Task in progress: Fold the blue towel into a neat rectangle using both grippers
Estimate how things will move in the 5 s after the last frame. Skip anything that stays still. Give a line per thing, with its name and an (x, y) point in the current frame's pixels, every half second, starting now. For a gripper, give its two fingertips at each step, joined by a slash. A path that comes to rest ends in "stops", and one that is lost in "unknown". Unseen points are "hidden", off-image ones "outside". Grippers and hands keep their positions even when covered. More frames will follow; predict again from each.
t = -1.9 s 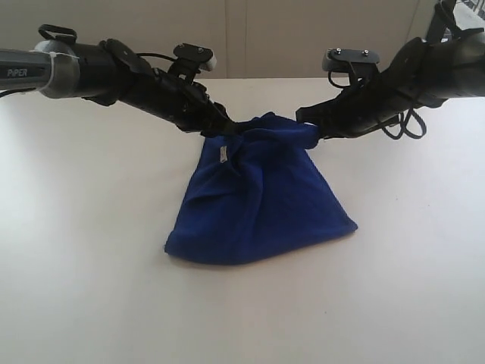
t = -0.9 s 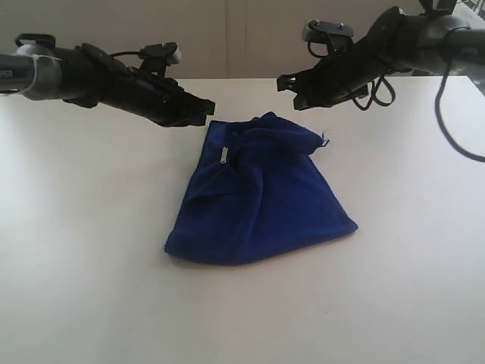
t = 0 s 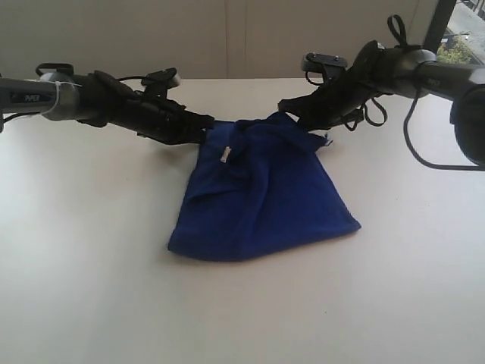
blue towel: (258, 194) (264, 189) (267, 186) (268, 186) (269, 185) (271, 185) (271, 186) (271, 186) (271, 186) (271, 187) (267, 190)
robot's left gripper: (205, 144)/(206, 144) (179, 145)/(180, 145) (177, 143)/(179, 143) (194, 144)/(196, 144) (201, 152)/(202, 152) (198, 153)/(200, 152) (193, 135)/(195, 135) (173, 172)/(175, 173) (201, 221)/(204, 222) (193, 232)/(196, 233) (183, 238)/(185, 239)
robot's right gripper: (298, 131)/(299, 131) (316, 129)/(317, 129) (323, 131)/(323, 131) (325, 131)/(325, 131) (328, 132)/(329, 132) (332, 134)/(332, 134) (340, 124)/(340, 124) (377, 168)/(377, 168) (370, 218)/(370, 218) (369, 231)/(369, 231) (370, 239)/(370, 239)

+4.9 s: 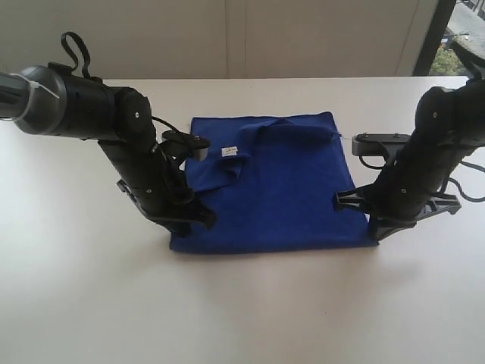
blue towel: (269, 188) (257, 196) (246, 202) stops
robot's left gripper: (185, 235)/(188, 236) (170, 244)/(172, 245) (156, 241)/(158, 243) (183, 146)/(185, 147) (197, 148)/(204, 148) (233, 148)/(241, 168) (233, 152)/(230, 177) (231, 162)/(231, 169) (210, 137)/(211, 139) (192, 145)/(193, 147) (192, 145)/(194, 147)
robot's right gripper: (370, 236)/(370, 236) (357, 225)/(357, 225) (356, 200)/(357, 200) (336, 135)/(336, 135) (321, 138)/(325, 140) (323, 138)/(326, 140) (322, 151)/(325, 153) (322, 151)/(325, 153) (337, 131)/(340, 134) (306, 131)/(318, 142) (297, 139)/(297, 140)

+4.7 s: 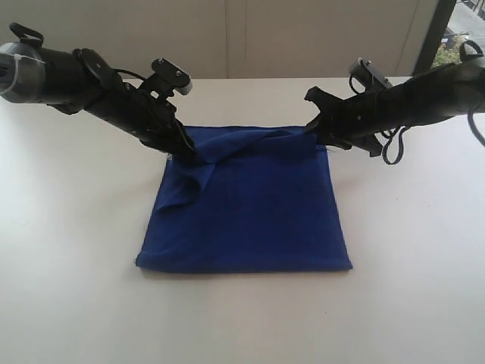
blue towel: (246, 202) (246, 202) (246, 202) (246, 202) (246, 202) (246, 202) (246, 202) (243, 190) (248, 217) (251, 227) (254, 233)
robot's left gripper: (192, 145)/(194, 147) (192, 145)/(194, 147) (192, 145)/(194, 147) (192, 145)/(194, 147) (192, 145)/(194, 147) (192, 145)/(194, 147) (193, 141)/(195, 143) (163, 115)/(165, 115) (126, 158)/(129, 160) (113, 183)/(116, 184) (128, 177)/(131, 178)
robot's right gripper: (303, 131)/(315, 141) (285, 150)/(286, 150) (277, 167)/(298, 173) (285, 158)/(307, 165) (281, 168)/(302, 174) (291, 172)/(294, 173) (301, 141)/(302, 141) (334, 92)/(335, 92) (401, 168)/(402, 168) (414, 201)/(415, 200) (430, 200)/(431, 199)

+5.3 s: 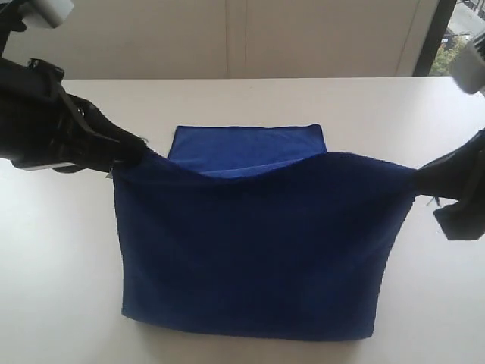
blue towel: (256, 237) (254, 234) (253, 228) (250, 213) (248, 194) (243, 173) (245, 168) (247, 177) (247, 187) (247, 193) (246, 196)
robot's left gripper: (128, 136)/(132, 137) (124, 118)/(127, 120) (129, 115)/(132, 116) (133, 102)/(137, 102) (146, 78)/(149, 79) (145, 59)/(148, 59) (160, 60)/(163, 60) (172, 75)/(174, 76) (176, 98)/(178, 99) (176, 106)/(179, 106) (161, 100)/(185, 102)
robot's right gripper: (419, 183)/(420, 182) (413, 177)/(413, 176) (403, 155)/(403, 154) (383, 126)/(384, 125) (364, 97)/(365, 96) (347, 73)/(347, 72) (345, 68)/(346, 67) (338, 92)/(338, 91) (334, 109)/(335, 109) (333, 118)/(334, 117) (329, 119)/(346, 99)

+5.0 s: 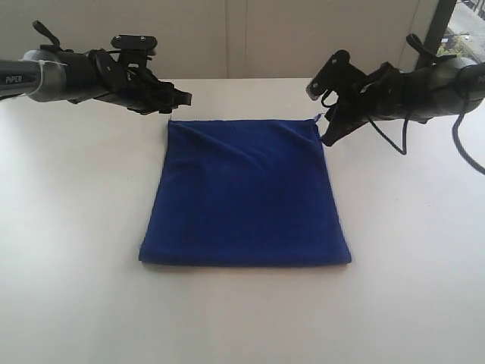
robot's left gripper: (161, 100)/(185, 102) (136, 94)/(139, 94) (166, 133)/(168, 133) (181, 167)/(183, 167) (182, 173)/(184, 172) (182, 172)/(184, 172) (182, 172)/(184, 172) (183, 164)/(185, 163) (192, 148)/(194, 147) (178, 136)/(180, 136) (139, 155)/(142, 155)
robot's right gripper: (329, 119)/(346, 99) (328, 92)/(328, 92) (306, 125)/(311, 125) (304, 122)/(313, 122) (305, 129)/(311, 129) (314, 122)/(314, 121) (318, 122)/(319, 122) (312, 102)/(314, 102) (297, 126)/(298, 126) (299, 104)/(299, 104) (349, 139)/(349, 139)

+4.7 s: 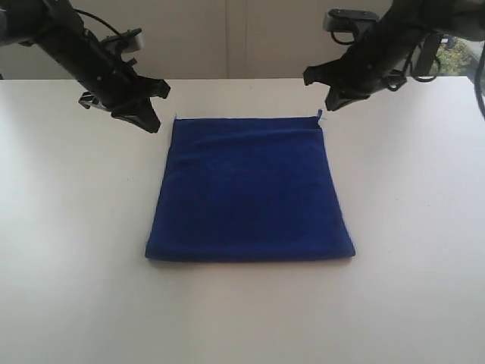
blue towel: (249, 193) (249, 193) (249, 193) (249, 193) (242, 197) (236, 202) (229, 206) stops
robot's left gripper: (158, 129)/(160, 129) (153, 182)/(155, 182) (169, 228)/(171, 229) (169, 242)/(171, 242) (165, 246)/(168, 247) (150, 258)/(152, 259) (138, 252)/(140, 253) (112, 217)/(113, 220) (137, 230)/(130, 259) (141, 246)/(131, 279) (138, 256)/(126, 289)
robot's right gripper: (327, 107)/(328, 107) (341, 178)/(341, 178) (325, 225)/(325, 225) (324, 243)/(324, 243) (325, 251)/(325, 251) (313, 261)/(313, 261) (312, 250)/(312, 250) (332, 207)/(332, 207) (326, 273)/(325, 246) (326, 281)/(324, 253) (318, 280)/(315, 253)

